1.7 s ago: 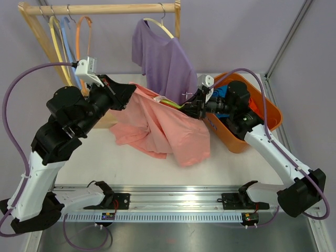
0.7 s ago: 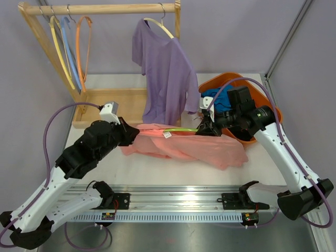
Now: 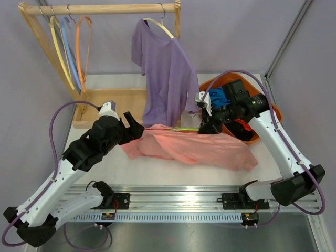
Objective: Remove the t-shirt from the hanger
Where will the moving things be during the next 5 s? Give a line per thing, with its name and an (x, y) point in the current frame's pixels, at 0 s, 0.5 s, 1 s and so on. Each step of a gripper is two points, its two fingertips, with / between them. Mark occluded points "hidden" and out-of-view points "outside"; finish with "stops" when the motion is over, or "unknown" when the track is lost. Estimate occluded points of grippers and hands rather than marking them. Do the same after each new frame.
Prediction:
pink t-shirt: (190, 147) (191, 145) (192, 142) (193, 140) (188, 138) (190, 136) (192, 138) (192, 142) (190, 142) (186, 143) (185, 142)
green hanger: (185, 133) (186, 130) (188, 127) (189, 124) (191, 122) (193, 118) (190, 122) (185, 127) (183, 126) (180, 129) (178, 121)
robot's left gripper: (127, 133)/(143, 127) (130, 137)/(147, 133) (135, 142)/(151, 146) (145, 136)/(145, 136) (113, 134)/(113, 134) (115, 143)/(118, 141) (120, 133)/(130, 128) (149, 132)/(163, 128) (157, 124)/(160, 123) (132, 128)/(133, 128) (132, 133)/(132, 133)
robot's right gripper: (198, 132)/(198, 132) (200, 131)/(200, 130) (197, 125)/(197, 124) (196, 121)/(196, 121) (201, 120)/(201, 119) (210, 111)/(210, 111) (204, 117)/(204, 117) (196, 122)/(196, 121) (195, 121)/(195, 120) (195, 127)/(195, 127) (197, 116)/(197, 115)

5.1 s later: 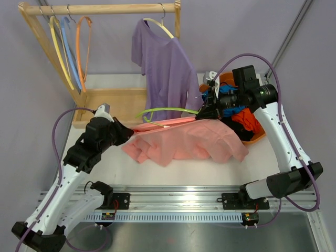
pink t-shirt: (185, 141) (188, 142) (186, 143) (184, 143) (181, 142) (178, 143) (175, 143) (172, 142) stops
green hanger: (178, 118) (178, 119) (175, 131) (171, 136) (167, 137) (163, 139) (158, 139) (154, 137) (151, 137) (147, 138) (144, 138)
robot's left gripper: (131, 131)/(132, 131) (121, 129)/(137, 131) (131, 120)/(146, 131) (159, 130)/(166, 145) (159, 131)/(163, 138) (162, 137)/(162, 138) (157, 143)/(157, 144) (146, 136)/(147, 137) (153, 133)/(154, 133) (152, 134)/(153, 134) (136, 144)/(137, 145)
robot's right gripper: (196, 116)/(196, 115) (191, 116)/(191, 115) (186, 124)/(186, 124) (180, 127)/(180, 126) (177, 129)/(176, 128) (174, 130)/(173, 129) (174, 135)/(169, 125) (186, 126)/(186, 116) (167, 130)/(179, 121) (170, 119)/(170, 119) (196, 103)/(196, 103)

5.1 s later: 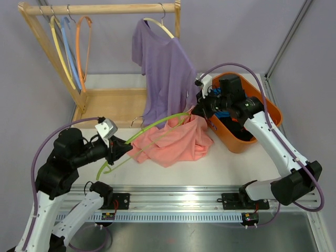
green hanger: (143, 139) (140, 141) (137, 144) (142, 142) (150, 141) (149, 141) (148, 142) (148, 144) (156, 141) (161, 120) (153, 82)
robot's left gripper: (132, 144)/(133, 146) (131, 146)/(131, 147) (127, 148)/(128, 149) (134, 143)/(135, 145) (141, 140)/(141, 142) (141, 139)/(141, 141) (139, 139)/(140, 141) (139, 142)/(139, 144) (131, 127)/(136, 141) (89, 111)/(113, 126) (65, 125)/(92, 130)
robot's right gripper: (193, 112)/(193, 112) (192, 130)/(192, 130) (196, 132)/(197, 127) (204, 146)/(199, 128) (187, 138)/(179, 122) (178, 142)/(175, 136) (183, 148)/(178, 140) (185, 148)/(184, 145) (190, 148)/(190, 147) (189, 138)/(189, 137) (163, 97)/(164, 96)

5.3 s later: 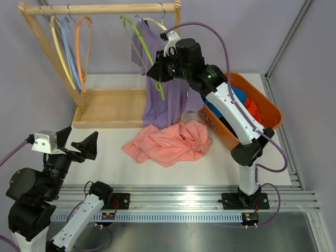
pink t-shirt: (169, 144) (169, 144) (169, 144) (169, 144) (169, 144) (169, 144) (169, 144) (170, 143) (174, 143) (165, 132) (168, 131)
green hanger: (143, 55) (139, 45) (141, 45) (145, 47) (147, 50) (147, 52) (144, 52) (143, 51) (145, 50) (147, 50) (144, 50)
robot's left gripper: (72, 127)/(96, 131) (78, 126)/(102, 130) (85, 125)/(107, 129) (109, 129)/(127, 132) (128, 133)/(144, 136) (140, 142)/(155, 140) (146, 148)/(161, 141) (157, 144)/(158, 143) (167, 136)/(167, 136) (172, 111)/(173, 112) (153, 96)/(160, 103)
robot's right gripper: (148, 74)/(149, 73) (142, 64)/(143, 63) (140, 61)/(141, 61) (134, 69)/(141, 66) (160, 82)/(169, 68) (185, 120)/(187, 101) (194, 136)/(196, 118) (195, 142)/(197, 124) (193, 152)/(189, 133) (162, 138)/(160, 120) (163, 128)/(163, 127)

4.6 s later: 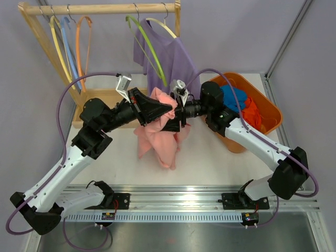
pink t-shirt: (162, 129) (178, 122) (226, 82) (263, 71) (257, 93) (251, 116) stops
robot's left gripper: (171, 106)/(171, 106) (137, 95)/(149, 105) (114, 111)/(132, 118) (112, 119)/(131, 125) (114, 122)/(132, 127) (117, 124)/(135, 128) (118, 123)/(137, 127) (119, 123)/(137, 127) (116, 124)/(134, 126) stops
robot's right gripper: (156, 129)/(155, 120) (175, 118)/(175, 118) (236, 54)/(237, 53) (257, 61)/(257, 61) (242, 123)/(242, 122) (240, 123)/(247, 122) (247, 97)/(259, 94) (210, 80)/(217, 72) (182, 53)/(193, 45) (172, 51)/(182, 46) (177, 48)/(179, 47)

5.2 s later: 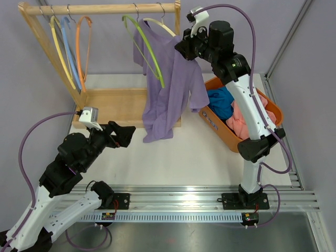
purple t-shirt: (169, 79) (168, 78) (181, 92) (196, 113) (197, 131) (193, 136) (191, 139) (190, 139) (187, 141) (176, 138) (170, 135)
cream hanger: (165, 34) (164, 30) (180, 52) (194, 84) (188, 118) (182, 135) (178, 142) (177, 140) (175, 137) (167, 126) (163, 116)
robot's left gripper: (117, 125)/(135, 126) (116, 126)/(134, 127) (116, 126)/(134, 127) (117, 127)/(135, 130) (130, 128)/(146, 140) (147, 129)/(158, 147) (155, 131)/(162, 149) (157, 137)/(160, 147) (160, 146)/(160, 147) (153, 142)/(154, 143) (153, 131)/(154, 132)
robot's right gripper: (176, 46)/(178, 45) (176, 42)/(177, 41) (186, 50)/(187, 49) (211, 90)/(213, 89) (211, 132)/(211, 130) (204, 142)/(204, 140) (197, 142)/(197, 140) (196, 140)/(196, 139) (195, 138)/(195, 137) (189, 122)/(190, 109) (175, 119)/(181, 111)

